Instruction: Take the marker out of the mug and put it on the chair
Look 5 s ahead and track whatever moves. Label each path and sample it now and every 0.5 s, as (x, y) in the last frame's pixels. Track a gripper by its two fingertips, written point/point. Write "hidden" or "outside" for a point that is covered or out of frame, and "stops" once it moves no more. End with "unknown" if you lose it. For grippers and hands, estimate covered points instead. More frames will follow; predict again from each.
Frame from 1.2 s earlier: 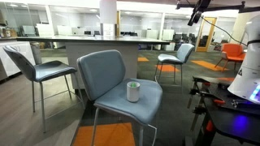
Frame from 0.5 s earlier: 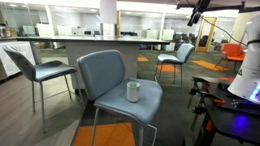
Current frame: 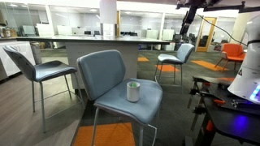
gripper: (181, 34)/(183, 33) (162, 46)/(157, 47) (149, 57)/(137, 60) (141, 71)/(128, 73) (137, 78)/(128, 78) (137, 80)/(128, 80) (138, 83)/(131, 83) (137, 85)/(131, 85) (135, 87)/(131, 87) (134, 87)/(131, 87) (132, 85)/(130, 85)

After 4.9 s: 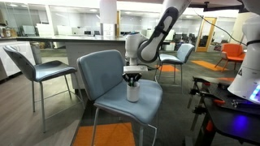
green marker: (132, 91) (135, 83) (138, 76) (143, 76) (144, 79) (142, 84) (140, 86) stops
gripper: (132, 85)/(130, 85) (133, 78)/(131, 78) (140, 69)/(138, 69) (147, 68)/(145, 67) (147, 77)/(145, 76) (145, 81)/(144, 80) (143, 83)/(141, 82) (143, 84)/(141, 83) (145, 86)/(142, 84) (147, 83)/(138, 80) (145, 77)/(135, 75)

